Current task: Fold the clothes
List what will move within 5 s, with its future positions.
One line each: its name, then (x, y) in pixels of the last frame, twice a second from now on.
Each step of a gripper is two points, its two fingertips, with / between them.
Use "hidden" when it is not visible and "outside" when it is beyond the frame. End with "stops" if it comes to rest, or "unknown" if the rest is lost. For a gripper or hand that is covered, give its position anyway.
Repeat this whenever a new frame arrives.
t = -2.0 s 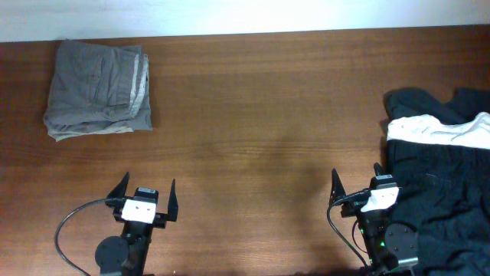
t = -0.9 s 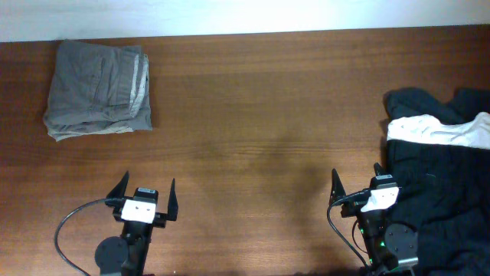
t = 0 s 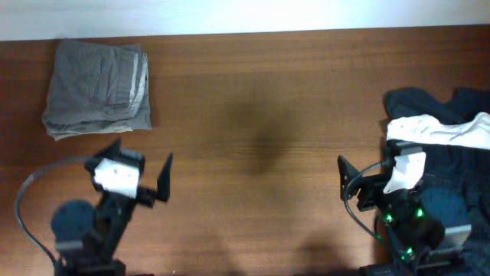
black shorts: (448, 211) (448, 211) (448, 211) (416, 196) (362, 171) (308, 146) (309, 145) (309, 144) (309, 144) (308, 144) (265, 153)
robot's left gripper: (122, 141)/(170, 156) (149, 127)/(187, 141) (152, 130)/(191, 144) (152, 127)/(191, 141) (152, 127)/(192, 141) (139, 116)/(182, 130) (215, 131)/(245, 152) (215, 136)/(246, 158) (210, 134)/(227, 143) (203, 142)/(203, 142) (169, 120)/(184, 121)
robot's right gripper: (340, 159)/(382, 151) (354, 134)/(388, 148) (385, 142)/(410, 161) (413, 153)/(414, 153) (377, 26)/(377, 26) (255, 64)/(287, 56) (383, 107)/(429, 86) (339, 79)/(396, 78) (329, 84)/(368, 87) (328, 83)/(365, 86) (327, 85)/(363, 89)

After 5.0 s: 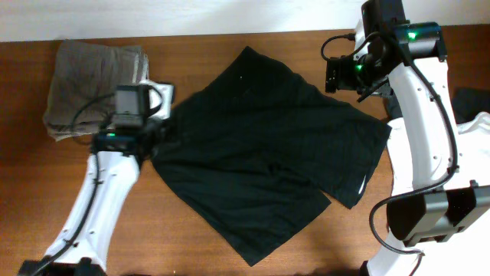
black shorts: (265, 153) (265, 153) (253, 144) (234, 132) (242, 132) (262, 131) (269, 130) stops
robot's left gripper: (169, 120)/(184, 121) (236, 61)/(251, 72) (229, 79)/(229, 79) (166, 75)/(175, 79) (135, 47)/(164, 57) (126, 71)/(159, 80) (141, 137)/(169, 137) (161, 144)/(162, 144) (152, 166)/(152, 166) (143, 156)/(151, 153) (160, 182)/(172, 177)
robot's right gripper: (327, 85)/(363, 89) (326, 90)/(362, 94) (326, 95)/(363, 99) (330, 94)/(364, 100) (333, 121)/(340, 123) (363, 101)/(383, 110) (334, 91)/(361, 96) (326, 105)/(358, 110) (335, 162)/(357, 174) (356, 140)/(374, 150) (347, 155)/(374, 171)

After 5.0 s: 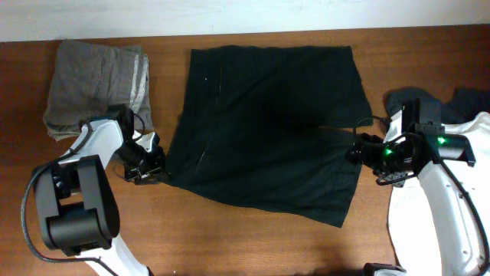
black shorts: (268, 131) (268, 131) (268, 131) (268, 133) (267, 133) (264, 137) (261, 140) (255, 139) (246, 133) (241, 129) (241, 129)
robot's left gripper: (160, 182)/(172, 177) (168, 178)/(168, 178) (168, 178)/(168, 178) (168, 178)/(168, 178) (167, 178)/(169, 177) (149, 154)/(149, 154) (141, 136)/(141, 136) (115, 99)/(115, 99) (91, 57)/(91, 57) (118, 46)/(158, 49) (114, 113)/(157, 114)
robot's right gripper: (347, 155)/(374, 171) (330, 211)/(344, 222) (324, 216)/(338, 231) (329, 221)/(343, 235) (333, 228)/(339, 235) (367, 177)/(367, 177) (362, 124)/(363, 124) (419, 121)/(420, 121) (439, 85)/(439, 85) (376, 62)/(394, 73) (382, 110)/(414, 117)

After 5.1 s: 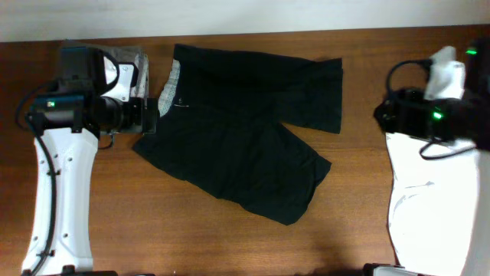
black shorts: (241, 129) (255, 132) (280, 137) (283, 138) (283, 138) (265, 145) (259, 148) (259, 148) (271, 144) stops
robot's left gripper: (118, 116)/(159, 117) (138, 144)/(172, 144) (137, 146)/(171, 145) (187, 87)/(203, 93) (184, 150)/(199, 154) (166, 157)/(166, 157) (157, 91)/(172, 93) (177, 78)/(194, 83) (175, 81)/(197, 87) (198, 96)/(208, 99) (158, 155)/(178, 153)
robot's right gripper: (372, 113)/(402, 121) (316, 164)/(325, 168) (372, 138)/(387, 147) (331, 141)/(346, 146) (331, 147)/(350, 153) (334, 148)/(353, 154) (334, 78)/(353, 85) (337, 72)/(337, 72) (353, 66)/(374, 79) (310, 97)/(334, 105) (322, 120)/(352, 128)

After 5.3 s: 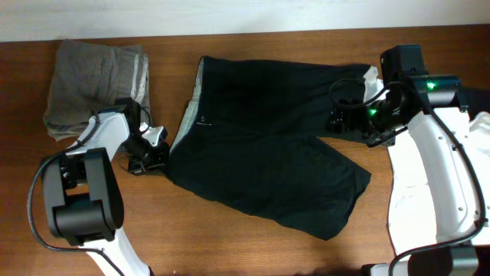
black shorts: (272, 143) (260, 152) (254, 151) (253, 148) (252, 149) (251, 148) (248, 142) (247, 138) (252, 136) (255, 133) (257, 132)
robot's left gripper: (167, 174)/(171, 173) (146, 179)/(146, 179) (145, 179)/(145, 179) (134, 181)/(153, 177) (145, 152)/(163, 149) (173, 100)/(188, 104) (173, 57)/(173, 57) (144, 72)/(173, 81) (130, 110)/(164, 111) (149, 195)/(171, 187) (167, 194)/(175, 189)
robot's right gripper: (326, 126)/(360, 135) (346, 174)/(364, 183) (361, 133)/(364, 136) (323, 186)/(342, 195) (346, 218)/(347, 218) (339, 198)/(354, 205) (337, 195)/(353, 202) (308, 217)/(326, 226) (338, 209)/(338, 209) (346, 198)/(346, 198) (346, 197)/(347, 197)

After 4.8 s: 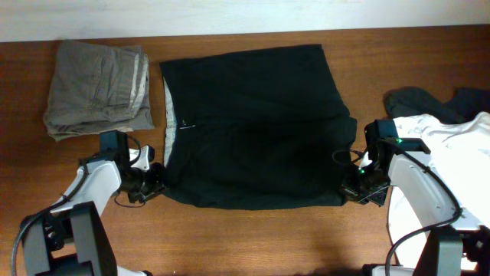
black shorts: (256, 132) (258, 132) (258, 134) (258, 131) (262, 139) (259, 141) (254, 140) (259, 149) (260, 159) stops
robot's left gripper: (163, 192)/(176, 185) (168, 198)/(178, 193) (168, 204)/(181, 196) (168, 201)/(168, 201) (156, 186)/(156, 186) (156, 137)/(157, 137) (156, 152)/(175, 150) (163, 180)/(183, 178) (151, 179)/(151, 179) (175, 135)/(187, 136) (178, 134)/(195, 136)
robot's right gripper: (346, 198)/(346, 198) (328, 207)/(350, 220) (338, 209)/(339, 209) (356, 187)/(356, 187) (380, 127)/(380, 127) (330, 88)/(334, 90) (338, 148)/(363, 160) (360, 179)/(364, 181) (357, 175)/(380, 185) (325, 135)/(327, 136) (341, 134)/(357, 140)

